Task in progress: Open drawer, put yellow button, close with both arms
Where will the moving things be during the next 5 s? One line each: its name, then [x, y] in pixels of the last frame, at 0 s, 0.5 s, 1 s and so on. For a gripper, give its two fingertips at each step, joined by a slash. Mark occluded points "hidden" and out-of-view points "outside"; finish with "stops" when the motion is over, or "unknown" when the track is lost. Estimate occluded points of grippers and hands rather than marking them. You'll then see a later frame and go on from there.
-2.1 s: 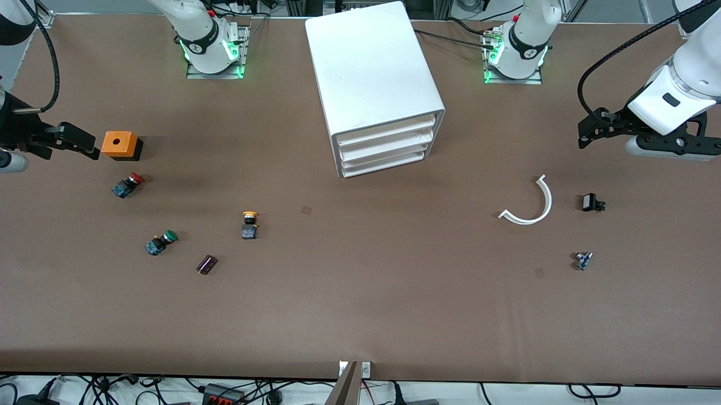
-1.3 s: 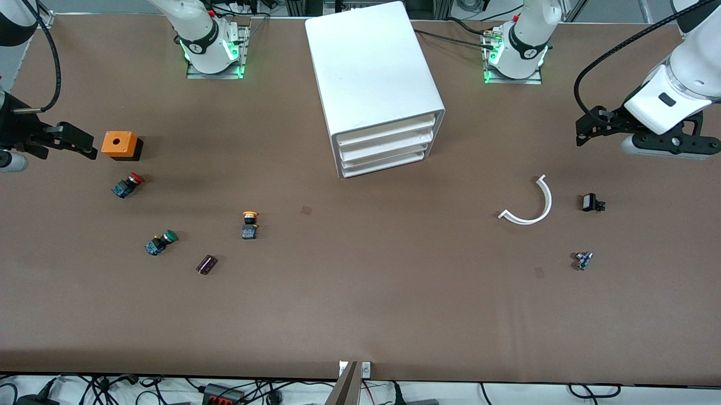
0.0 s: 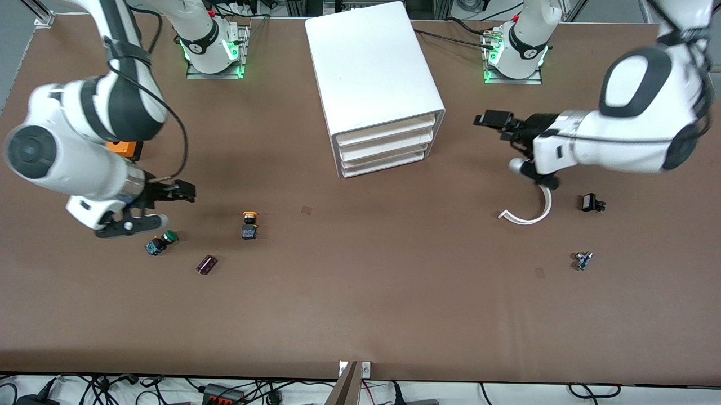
white drawer: [385, 128] [385, 128] [385, 128] [385, 128] [387, 135] [391, 148] [394, 156] stops
robot's left gripper: [474, 121]/[498, 135] [436, 144]/[445, 163] [415, 129]/[418, 145] [408, 121]/[409, 129] [409, 129]/[409, 131] [419, 166]/[419, 168] [423, 176]/[424, 187] [450, 170]/[466, 186] [492, 174]/[524, 182] [513, 191]/[550, 197] [512, 200]/[549, 205]
robot's right gripper: [157, 204]/[193, 199] [201, 217]/[234, 212] [220, 227]/[251, 221] [229, 232]/[258, 226] [240, 228]/[266, 224] [244, 231]/[257, 229] [238, 238]/[253, 235] [279, 214]/[296, 208] [348, 175]/[366, 169] [375, 171]/[391, 165] [385, 165]/[401, 160]

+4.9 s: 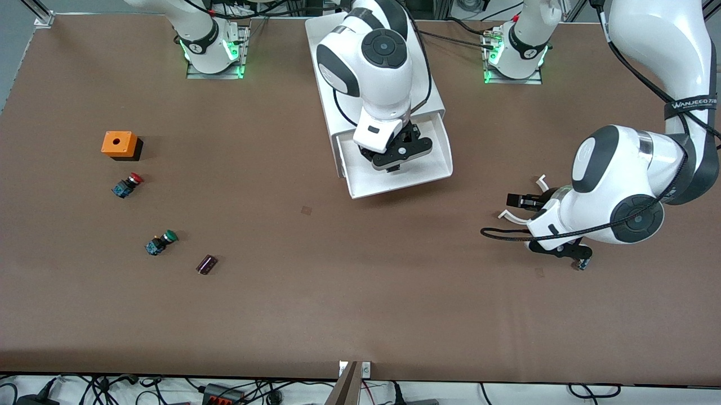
white drawer: [394, 156] [394, 156] [394, 156] [394, 156] [394, 156] [393, 153] [390, 145] [387, 136] [385, 129] stops
robot's left gripper: [512, 200]/[548, 205] [512, 200]/[549, 205] [512, 200]/[548, 205] [474, 214]/[510, 211] [409, 213]/[443, 207] [395, 201]/[428, 194] [383, 177]/[415, 171] [375, 155]/[407, 148] [373, 146]/[405, 140] [374, 143]/[406, 137] [412, 171]/[446, 165]
robot's right gripper: [385, 164]/[401, 159] [385, 165]/[403, 159] [373, 170]/[409, 161] [269, 217]/[310, 216] [175, 228]/[218, 228] [97, 210]/[140, 213] [39, 197]/[82, 202] [36, 173]/[79, 177] [52, 158]/[94, 161] [56, 150]/[98, 152] [56, 145]/[99, 147]

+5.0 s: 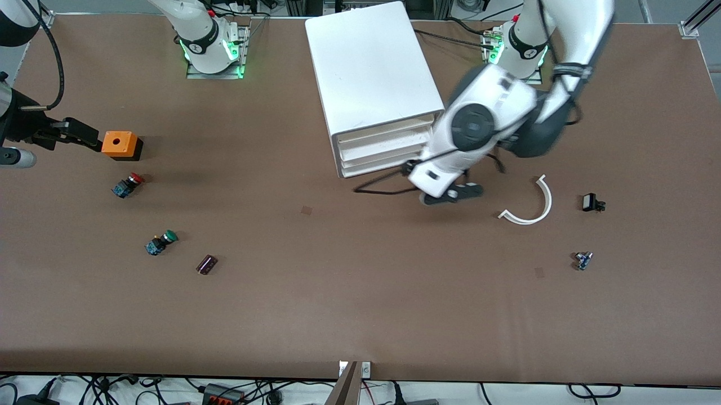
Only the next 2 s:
robot's left gripper: [413, 172]/[448, 166] [484, 175]/[524, 173] [543, 161]/[587, 164] [586, 155]/[630, 161] [576, 155]/[620, 162]

